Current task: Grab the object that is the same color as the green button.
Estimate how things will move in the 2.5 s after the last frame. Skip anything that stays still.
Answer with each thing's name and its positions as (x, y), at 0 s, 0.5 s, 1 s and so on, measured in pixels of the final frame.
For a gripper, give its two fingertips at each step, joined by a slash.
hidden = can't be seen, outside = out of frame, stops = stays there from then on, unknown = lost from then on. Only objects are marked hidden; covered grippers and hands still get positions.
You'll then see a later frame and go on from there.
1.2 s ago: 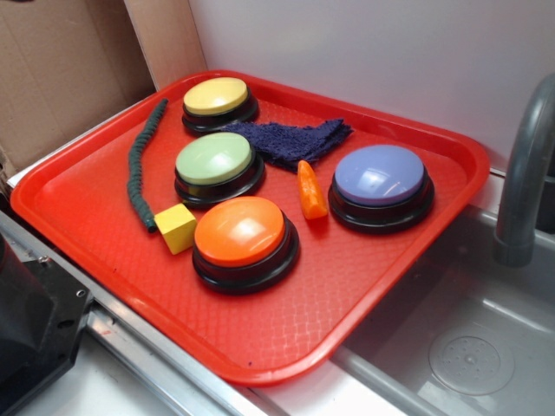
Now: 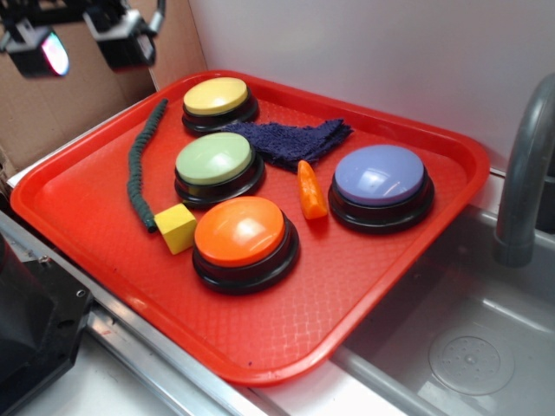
dark green rope: (136, 162) (136, 162) (136, 162) (135, 161) (131, 155) (127, 149)
robot's right gripper: (66, 80)/(135, 71) (96, 133)/(157, 116) (106, 170)/(161, 149) (115, 174)/(156, 157) (124, 173)/(146, 164) (126, 139)/(143, 136)

